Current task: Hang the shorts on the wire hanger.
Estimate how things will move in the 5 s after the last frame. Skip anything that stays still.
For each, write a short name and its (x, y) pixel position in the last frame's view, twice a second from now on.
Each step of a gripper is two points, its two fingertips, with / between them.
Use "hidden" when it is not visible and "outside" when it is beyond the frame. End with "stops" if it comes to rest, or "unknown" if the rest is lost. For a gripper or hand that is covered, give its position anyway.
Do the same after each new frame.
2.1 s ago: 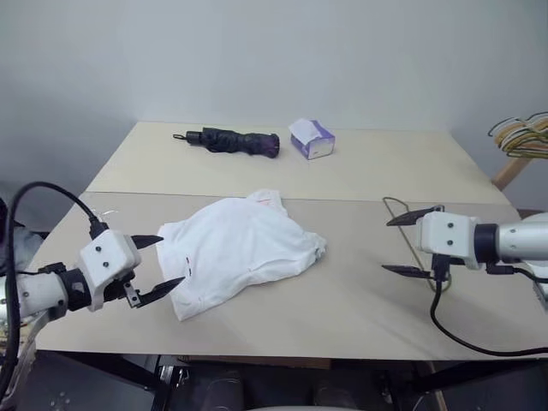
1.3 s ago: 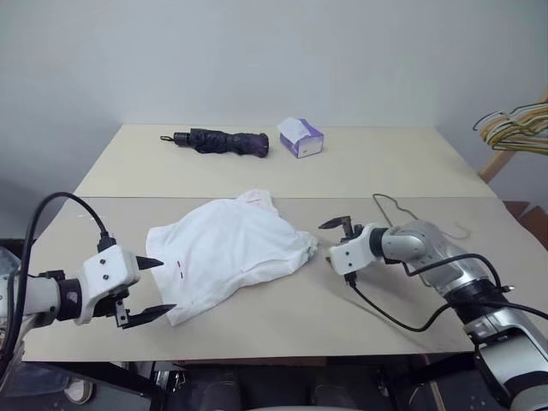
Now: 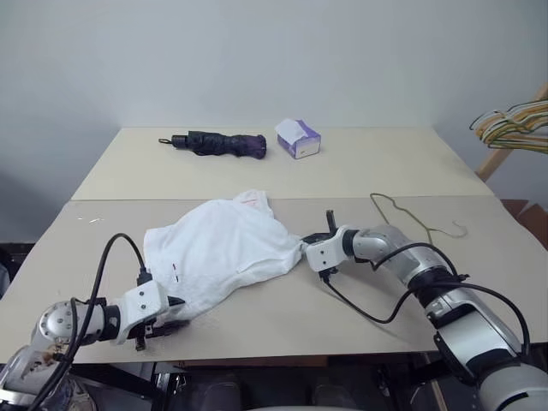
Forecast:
white shorts: (223, 253) (233, 258) (247, 264) (250, 130) (261, 173) (258, 259) (257, 265) (256, 271) stops
green wire hanger: (417, 236) (417, 236) (417, 236) (427, 240) (417, 236) (417, 236) (417, 236) (417, 236) (416, 237) (415, 237) (399, 212)
left gripper: (186, 301)/(190, 322) (186, 288)/(188, 296) (186, 265)/(186, 269) (149, 29)/(152, 30) (168, 180)/(170, 185) (188, 345)/(188, 351) (201, 298)/(205, 321) (213, 251)/(222, 290) (228, 221)/(241, 267) (238, 215)/(253, 262) (251, 204)/(271, 243)
right gripper: (301, 240)/(303, 245) (310, 250)/(311, 254) (321, 262)/(322, 266) (346, 82)/(347, 87) (352, 172)/(352, 177) (348, 277)/(350, 281) (375, 258)/(365, 268) (401, 240)/(380, 254) (409, 242)/(387, 255) (398, 255)/(386, 262) (389, 239)/(388, 246)

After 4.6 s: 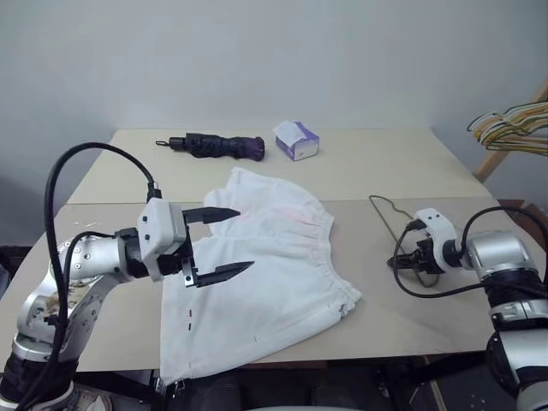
green wire hanger: (414, 237) (394, 203) (356, 168) (298, 142) (282, 136) (280, 134) (284, 136) (285, 139) (300, 148) (334, 162) (368, 177)
left gripper: (241, 213)/(255, 261) (253, 201)/(275, 236) (261, 173)/(283, 192) (261, 125)/(268, 131) (258, 120)/(261, 123) (259, 122)/(262, 125) (256, 127)/(257, 132) (250, 135)/(252, 140) (245, 148)/(249, 158) (238, 173)/(247, 191) (230, 197)/(245, 225)
right gripper: (396, 258)/(386, 263) (387, 233)/(387, 240) (364, 209)/(366, 216) (320, 197)/(319, 201) (322, 190)/(312, 205) (342, 184)/(316, 219) (334, 207)/(319, 237) (319, 224)/(314, 253) (320, 239)/(319, 263) (342, 249)/(341, 264) (364, 259)/(364, 265)

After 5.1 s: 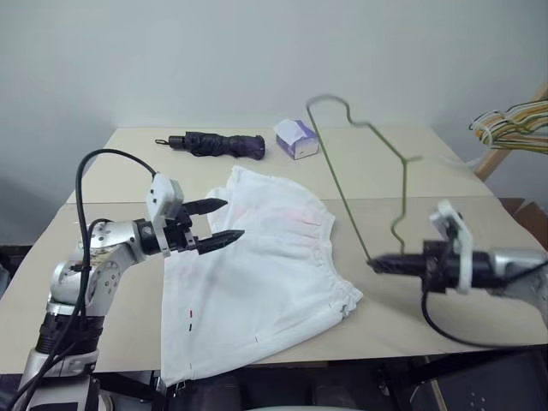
white shorts: (256, 273) (249, 277) (249, 277) (247, 278) (252, 275) (256, 271) (252, 264) (236, 271) (233, 277) (231, 278) (228, 278)
green wire hanger: (375, 180) (387, 253) (383, 259) (373, 266) (365, 248) (353, 228) (331, 201) (290, 197) (277, 219) (275, 223) (272, 222)
left gripper: (229, 202)/(245, 231) (242, 212)/(255, 247) (244, 210)/(256, 247) (245, 208)/(258, 246) (250, 209)/(264, 246) (252, 211)/(268, 248) (245, 193)/(260, 235) (228, 109)/(242, 164) (232, 188)/(223, 229) (234, 207)/(232, 224) (233, 211)/(234, 219)
right gripper: (368, 261)/(368, 265) (394, 312)/(394, 316) (390, 316)/(391, 320) (392, 329)/(393, 332) (389, 301)/(390, 305) (376, 278)/(377, 282) (355, 257)/(357, 260) (328, 242)/(329, 246) (325, 252)/(325, 255) (323, 253)/(324, 256) (322, 248)/(322, 253)

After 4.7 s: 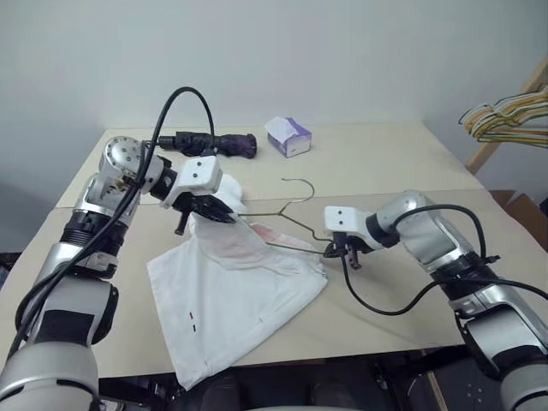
white shorts: (230, 278) (227, 278) (222, 274) (227, 270) (235, 267) (243, 264) (259, 257) (274, 251) (277, 249) stops
green wire hanger: (274, 224) (271, 221) (248, 187) (249, 184) (251, 187) (252, 189) (256, 189) (259, 190) (261, 189) stops
left gripper: (235, 214)/(235, 222) (232, 210)/(233, 218) (213, 178)/(214, 185) (211, 176)/(213, 184) (209, 178)/(211, 186) (206, 181)/(209, 189) (211, 181)/(213, 189) (217, 181)/(218, 188) (221, 178)/(223, 186) stops
right gripper: (323, 253)/(324, 257) (322, 245)/(320, 251) (338, 196)/(324, 226) (334, 206)/(323, 227) (328, 213)/(323, 225) (321, 219)/(322, 223) (319, 200)/(319, 205) (314, 181)/(312, 187) (306, 194)/(303, 200) (310, 189)/(303, 204) (309, 188)/(301, 206)

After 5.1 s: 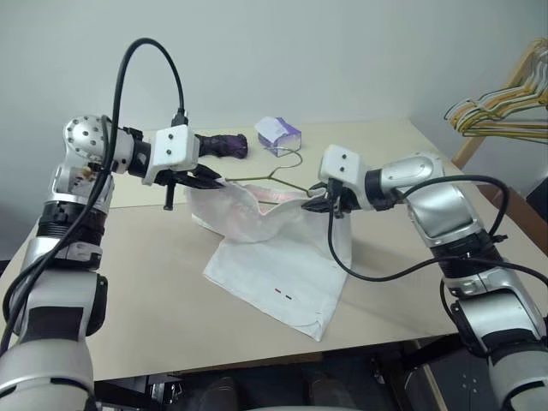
white shorts: (278, 248) (298, 246) (322, 243) (390, 236) (488, 225) (509, 235) (508, 240) (506, 244) (504, 248) stops
green wire hanger: (265, 190) (305, 187) (356, 182) (402, 179) hidden hidden hidden hidden hidden hidden hidden
left gripper: (223, 178)/(225, 187) (212, 169)/(232, 186) (199, 157)/(241, 185) (220, 155)/(259, 191) (255, 156)/(270, 199) (255, 156)/(271, 200) (252, 149)/(268, 196) (250, 139)/(267, 189) (250, 136)/(267, 188) (239, 141)/(259, 188) (227, 151)/(250, 189)
right gripper: (308, 188)/(301, 206) (340, 198)/(336, 207) (383, 205)/(381, 211) (419, 212)/(418, 217) outside outside outside outside outside outside (527, 84)/(454, 101)

